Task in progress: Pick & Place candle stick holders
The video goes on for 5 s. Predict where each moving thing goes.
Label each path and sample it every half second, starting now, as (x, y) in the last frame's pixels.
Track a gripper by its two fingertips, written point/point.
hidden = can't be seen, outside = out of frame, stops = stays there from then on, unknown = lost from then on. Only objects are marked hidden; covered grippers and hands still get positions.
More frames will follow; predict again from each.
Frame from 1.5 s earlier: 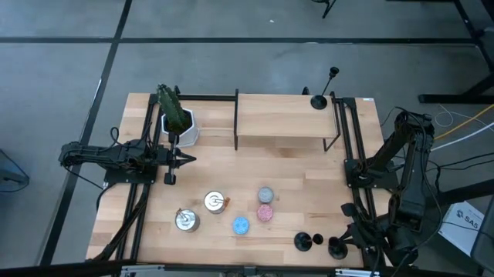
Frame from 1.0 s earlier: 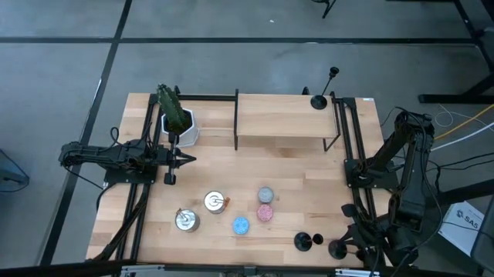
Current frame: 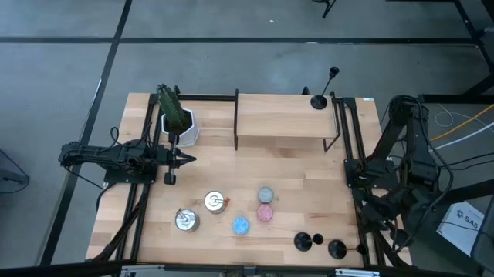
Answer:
robot's right gripper: (360, 234)/(360, 234) (365, 237)/(365, 237) (366, 239)/(365, 238) (372, 244)/(364, 236) (371, 247)/(358, 231) (376, 255)/(361, 239) (375, 255)/(360, 239) (364, 250)/(350, 233) (357, 254)/(345, 237) stops

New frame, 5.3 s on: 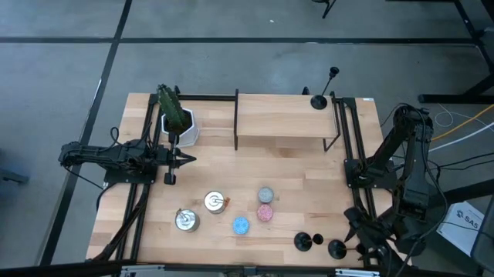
black candlestick holder: (347, 249) (347, 249) (340, 245) (334, 242) (328, 227) (314, 197) (298, 160) (307, 129) (316, 121) (325, 114) (332, 109)
robot's right gripper: (358, 259)/(345, 242) (357, 260)/(346, 245) (353, 255)/(348, 248) (342, 245)/(338, 238) (339, 224)/(335, 217) (319, 193)/(319, 186) (309, 150)/(312, 144) (319, 116)/(322, 112) (328, 101)/(332, 97) (330, 93)/(335, 90) (337, 91)/(343, 88)

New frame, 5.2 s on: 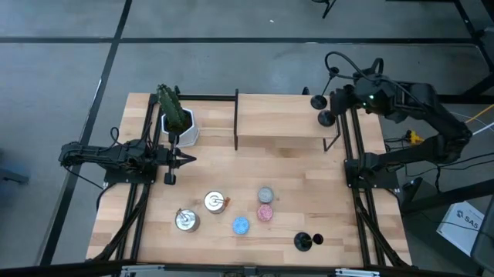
robot's right gripper: (337, 90)/(344, 87) (330, 94)/(336, 92) (329, 94)/(336, 91) (323, 94)/(336, 89) (330, 95)/(342, 89) (339, 114)/(351, 108) (328, 135)/(339, 127) (323, 142)/(333, 133) (320, 140)/(330, 131) (330, 125)/(340, 118) (332, 107)/(344, 103)

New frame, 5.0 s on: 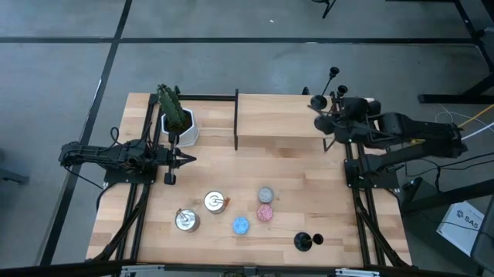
robot's right gripper: (332, 107)/(344, 103) (331, 96)/(342, 93) (333, 96)/(338, 94) (330, 94)/(331, 94) (329, 88)/(329, 88) (328, 85)/(328, 85) (327, 85)/(328, 85) (329, 87)/(330, 87) stops

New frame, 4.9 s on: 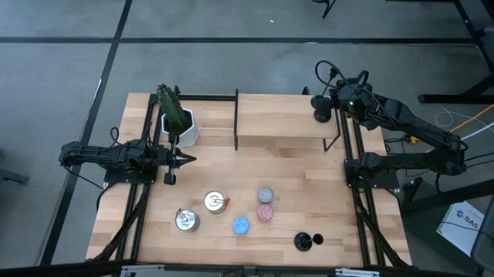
robot's right gripper: (330, 91)/(331, 90) (334, 90)/(335, 89) (331, 90)/(332, 89) (328, 93)/(331, 92) (319, 103)/(333, 98) (322, 110)/(338, 102) (326, 120)/(339, 112) (328, 130)/(335, 125) (327, 138)/(328, 137) (325, 146)/(326, 146) (318, 147)/(318, 147)

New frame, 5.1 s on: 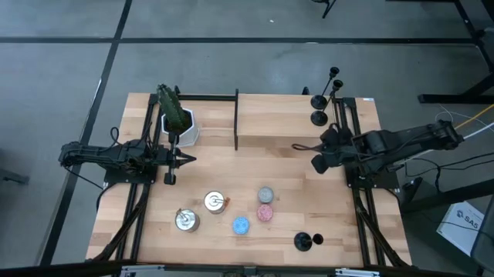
robot's right gripper: (317, 147)/(317, 147) (311, 143)/(311, 143) (310, 143)/(311, 142) (315, 131)/(316, 131) (319, 127)/(319, 127) (320, 123)/(321, 123) (317, 124)/(318, 124) (306, 136)/(307, 136) (295, 144)/(296, 144) (291, 154)/(291, 154) (289, 154)/(290, 154)

